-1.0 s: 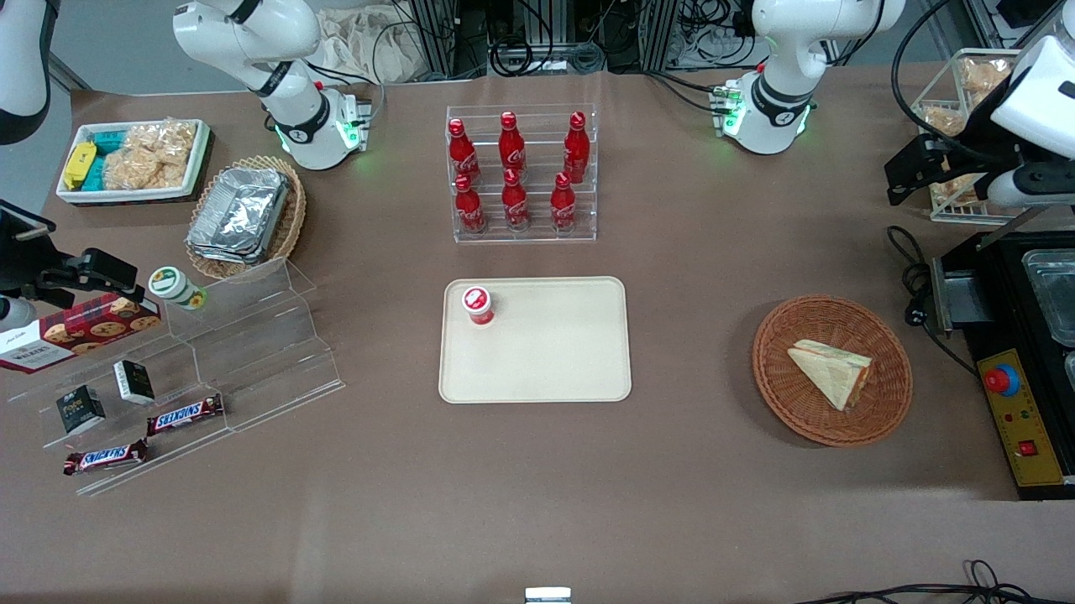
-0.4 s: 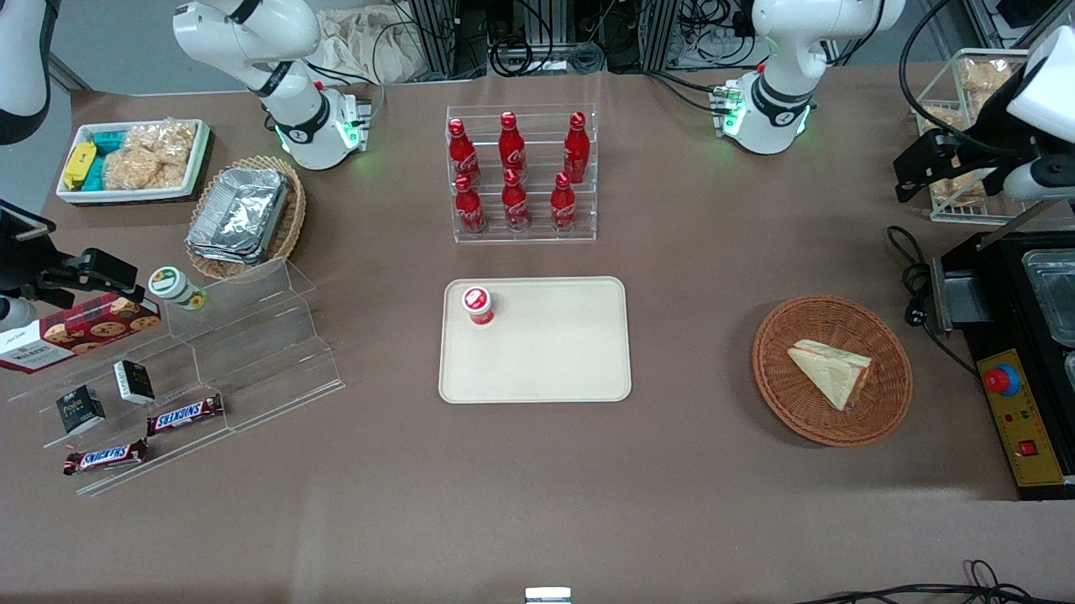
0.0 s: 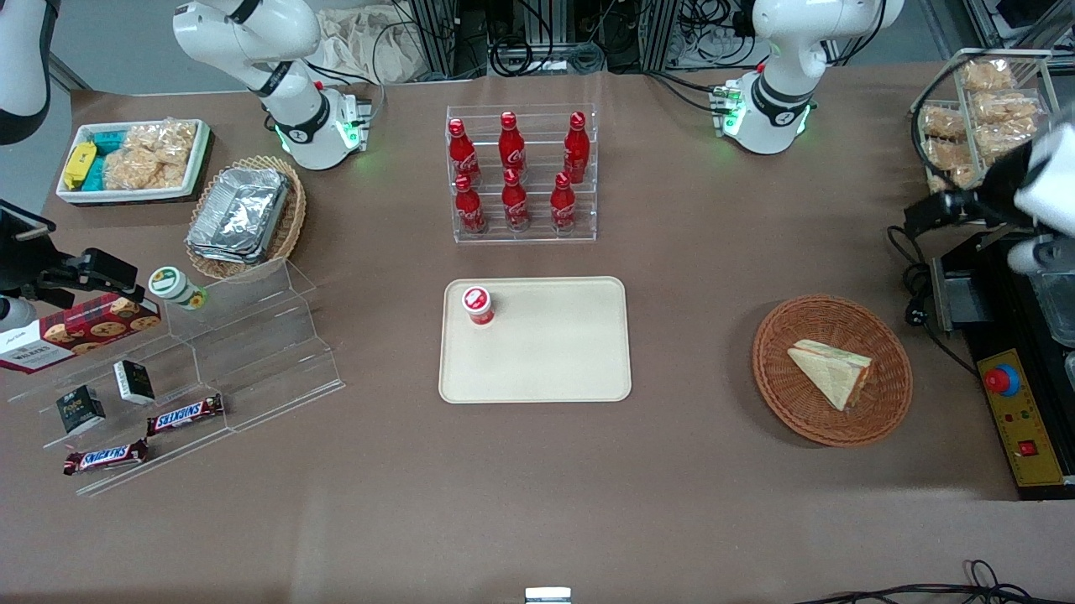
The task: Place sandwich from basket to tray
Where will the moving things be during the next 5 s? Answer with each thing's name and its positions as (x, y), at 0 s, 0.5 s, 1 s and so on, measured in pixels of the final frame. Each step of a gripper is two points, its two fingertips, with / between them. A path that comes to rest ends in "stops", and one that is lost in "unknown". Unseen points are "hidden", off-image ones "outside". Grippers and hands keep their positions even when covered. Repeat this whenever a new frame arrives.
triangular sandwich: (831, 371) (831, 371) (831, 371) (831, 371) (832, 371) (834, 372) (836, 372) (848, 350) (854, 301) (713, 250) (623, 270)
gripper: (910, 241)/(982, 231) (924, 345)/(972, 327) (876, 378)/(913, 357) (864, 384)/(898, 362) (854, 385)/(886, 363) (852, 387)/(880, 368) (857, 382)/(868, 375) (870, 369)/(882, 363) (884, 305)/(900, 299) (721, 246)/(740, 243) (616, 279)/(624, 278)

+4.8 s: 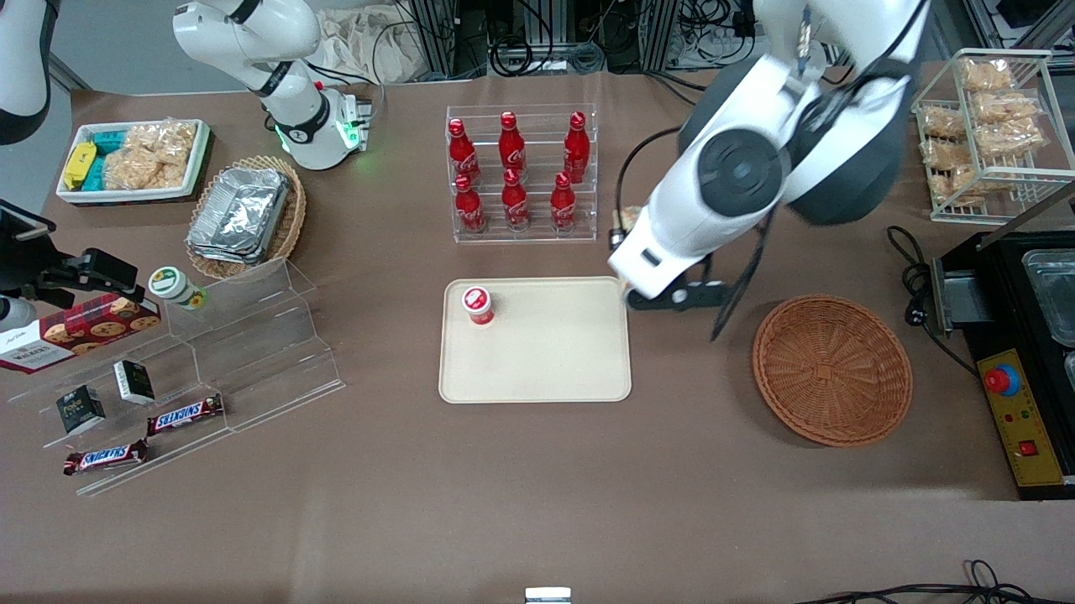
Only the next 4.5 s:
triangular sandwich: (640, 245) (594, 314) (592, 336) (590, 354) stops
gripper: (640, 255)/(650, 254) (594, 325)/(601, 325) (591, 362)/(596, 360) (579, 361)/(610, 355) (609, 336)/(662, 326) (687, 329)/(747, 313) (755, 333)/(819, 317) (822, 316)/(893, 310) (908, 278)/(982, 277) (917, 274)/(991, 273)

